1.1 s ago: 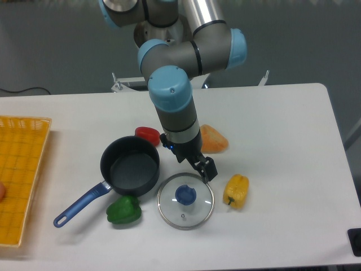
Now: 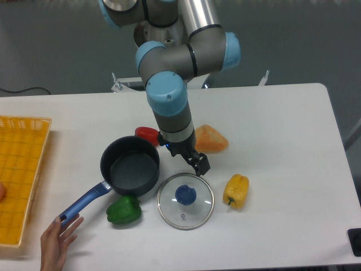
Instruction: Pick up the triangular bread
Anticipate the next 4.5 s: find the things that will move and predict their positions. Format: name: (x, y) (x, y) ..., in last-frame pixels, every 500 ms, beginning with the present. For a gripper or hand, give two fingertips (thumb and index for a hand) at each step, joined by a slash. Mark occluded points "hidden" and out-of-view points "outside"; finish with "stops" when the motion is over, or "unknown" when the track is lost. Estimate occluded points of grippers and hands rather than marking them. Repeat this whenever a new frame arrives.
dark saucepan with blue handle: (121, 172) (118, 171) (76, 160) (53, 160) (62, 164) (72, 169) stops
human hand: (58, 218)/(78, 215) (55, 210)/(83, 206) (13, 220)/(44, 206) outside outside outside outside (1, 235)/(33, 219) (0, 237)/(31, 219) (0, 238)/(29, 219)
gripper: (199, 173)/(176, 155) (199, 169)/(179, 150) (197, 168)/(185, 143) (203, 163)/(196, 136) (204, 154)/(199, 128) (205, 150)/(201, 124) (204, 151)/(201, 125) (206, 147)/(203, 129) (207, 143)/(206, 137) (209, 142)/(207, 136)

